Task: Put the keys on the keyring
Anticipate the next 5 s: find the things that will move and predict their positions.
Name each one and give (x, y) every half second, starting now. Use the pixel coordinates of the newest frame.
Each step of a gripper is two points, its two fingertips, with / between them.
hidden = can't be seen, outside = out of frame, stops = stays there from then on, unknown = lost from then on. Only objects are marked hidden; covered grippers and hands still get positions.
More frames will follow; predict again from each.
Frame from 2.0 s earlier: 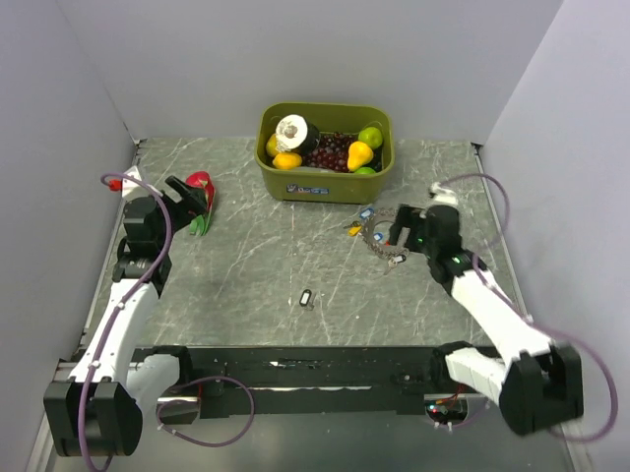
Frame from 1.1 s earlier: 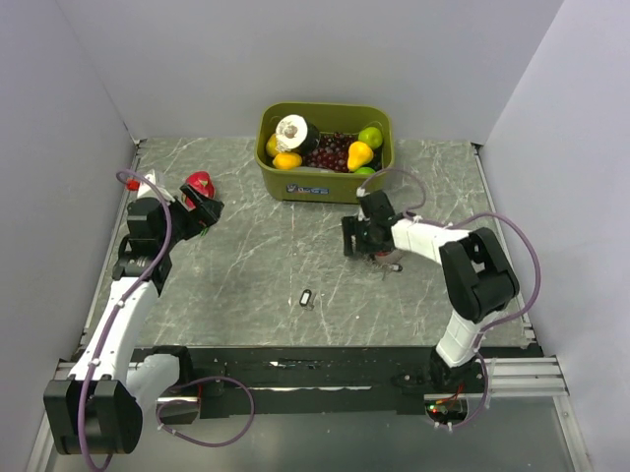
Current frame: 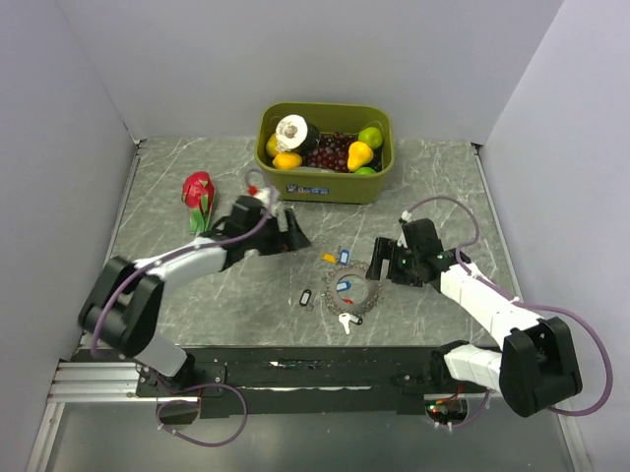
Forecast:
robot's left gripper: (284, 247)/(309, 243) (318, 271)/(339, 271) (341, 260)/(358, 260) (324, 248)/(345, 250) (308, 260)/(323, 262) (319, 269)/(330, 270) (326, 275)/(334, 276) (330, 281)/(331, 281) (328, 276)/(339, 281) (328, 269)/(334, 271) (317, 279)/(324, 281)
robot's right gripper: (367, 276)/(395, 281) (362, 294)/(385, 300) (354, 296)/(372, 302) (361, 286)/(382, 291) (355, 278)/(377, 279) (357, 277)/(379, 278) (355, 279)/(377, 279) (353, 279)/(375, 280) (354, 276)/(376, 278) (355, 299)/(376, 307) (353, 289)/(375, 295)

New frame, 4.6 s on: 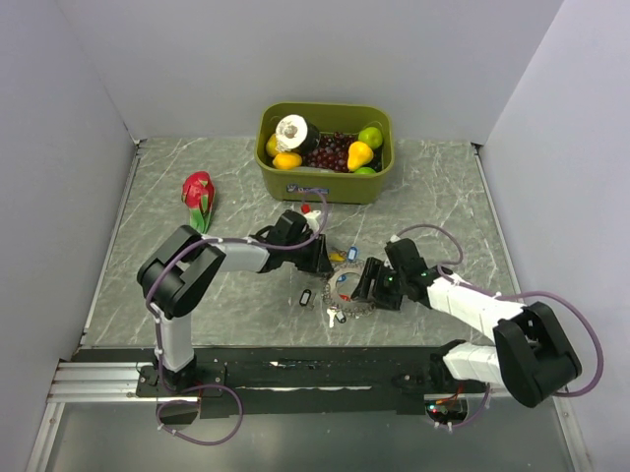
large metal keyring with tagged keys: (349, 288) (349, 290) (349, 291) (349, 292) (349, 292) (349, 292) (346, 291) (340, 288) (334, 284) (334, 283) (341, 283)
robot's left gripper: (327, 270)/(333, 271) (310, 275)/(323, 278) (284, 257)/(299, 257) (271, 255)/(288, 254) (270, 260)/(287, 259) (269, 263)/(286, 262) (270, 266)/(287, 265) (271, 267)/(288, 266) (274, 266)/(290, 265) (284, 261)/(298, 265) (285, 262)/(299, 266)
robot's right gripper: (352, 297)/(372, 305) (358, 285)/(380, 290) (329, 281)/(346, 278) (320, 291)/(328, 288) (321, 295)/(326, 293) (315, 284)/(330, 280) (323, 299)/(331, 296) (321, 294)/(321, 294) (323, 282)/(323, 282) (332, 285)/(334, 284) (323, 284)/(339, 276)

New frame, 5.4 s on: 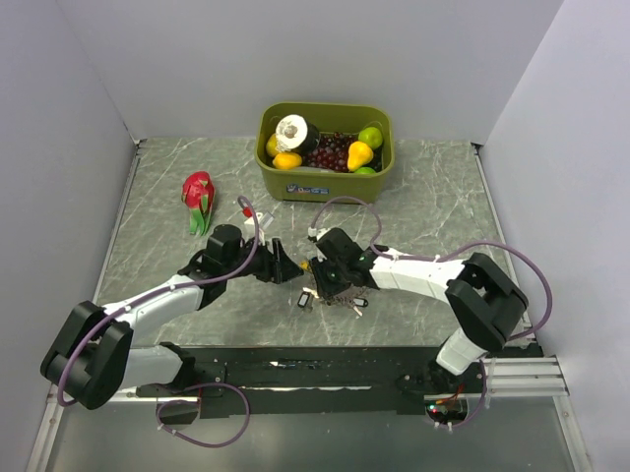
large metal keyring with tagged keys: (341, 283) (340, 282) (336, 277) (334, 272) (339, 272) (344, 269) (349, 270) (349, 273) (345, 278) (346, 281) (348, 283)
robot's left gripper: (288, 267)/(302, 271) (288, 268)/(302, 272) (288, 270)/(302, 275) (301, 264)/(314, 271) (299, 259)/(313, 267) (298, 259)/(313, 267) (305, 267)/(320, 272) (318, 272)/(332, 271) (334, 258)/(347, 256) (317, 264)/(330, 264) (316, 279)/(326, 279)
robot's right gripper: (319, 293)/(327, 290) (319, 289)/(320, 289) (330, 281)/(330, 281) (331, 265)/(331, 265) (348, 272)/(348, 272) (340, 287)/(353, 291) (354, 254)/(379, 261) (355, 265)/(375, 272) (334, 306)/(353, 310) (337, 282)/(358, 285) (352, 274)/(373, 279)

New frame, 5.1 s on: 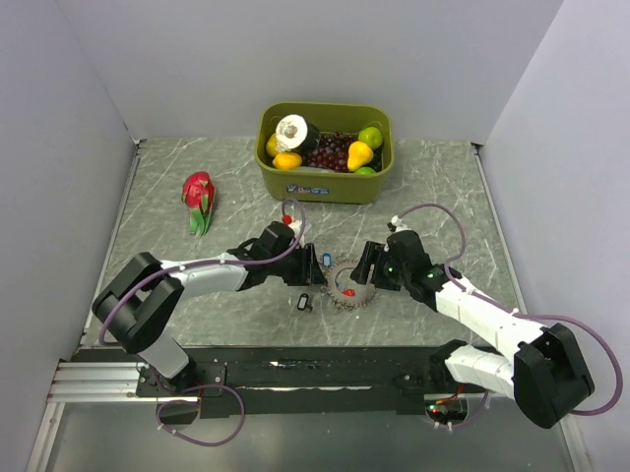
robot's left gripper: (317, 283)/(326, 283) (325, 296)/(335, 297) (335, 304)/(343, 306) (336, 304)/(344, 305) (335, 301)/(341, 302) (330, 302)/(340, 304) (331, 301)/(339, 303) (326, 289)/(337, 291) (325, 290)/(333, 291) (336, 292)/(345, 294) (334, 293)/(344, 296)

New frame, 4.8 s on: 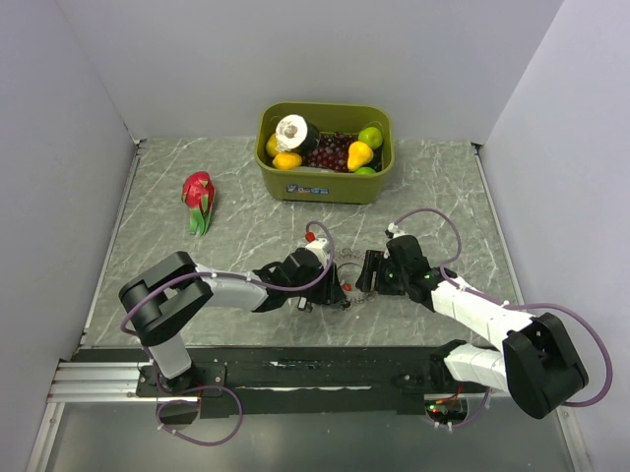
large metal keyring with tagged keys: (348, 275) (348, 275) (348, 275) (347, 277) (345, 283) (340, 308) (333, 311) (331, 318) (341, 323) (343, 318) (334, 312)
robot's left gripper: (334, 294)/(345, 297) (338, 295)/(342, 296) (339, 294)/(339, 294) (338, 294)/(338, 294) (336, 288)/(336, 288) (338, 284)/(338, 284) (338, 290)/(338, 290) (340, 292)/(340, 292) (341, 292)/(341, 292) (338, 291)/(338, 291) (317, 246)/(329, 273)
robot's right gripper: (358, 284)/(379, 286) (357, 284)/(379, 286) (357, 284)/(378, 286) (355, 281)/(376, 282) (350, 276)/(373, 271) (348, 281)/(362, 255) (348, 296)/(349, 270) (340, 292)/(340, 276) (340, 294)/(339, 281) (338, 291)/(338, 291) (337, 289)/(337, 289)

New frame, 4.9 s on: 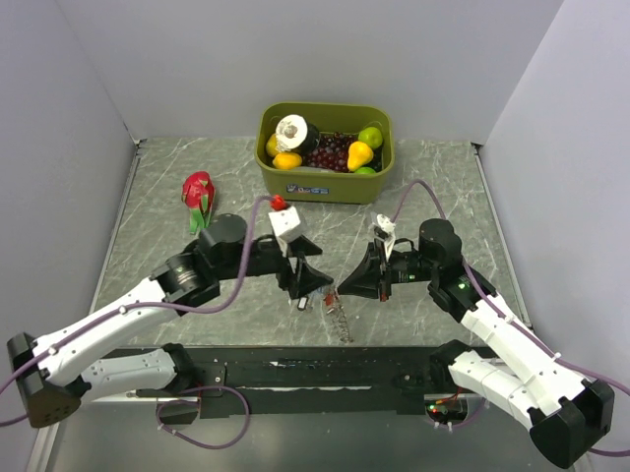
large metal keyring with tagged keys: (337, 315) (333, 313) (335, 317) (338, 313) (341, 319) (341, 311) (331, 297) (335, 308) (337, 310) (339, 304) (333, 307)
robot's left gripper: (322, 251)/(333, 278) (328, 259)/(334, 277) (335, 268)/(337, 282) (335, 273)/(336, 282) (328, 280)/(330, 288) (314, 259)/(322, 276) (323, 260)/(327, 276) (329, 270)/(328, 286) stops
robot's right gripper: (337, 289)/(337, 289) (337, 289)/(337, 289) (339, 289)/(339, 289) (340, 288)/(340, 288) (340, 288)/(340, 288) (341, 285)/(341, 285) (339, 273)/(339, 273) (341, 277)/(341, 277) stops

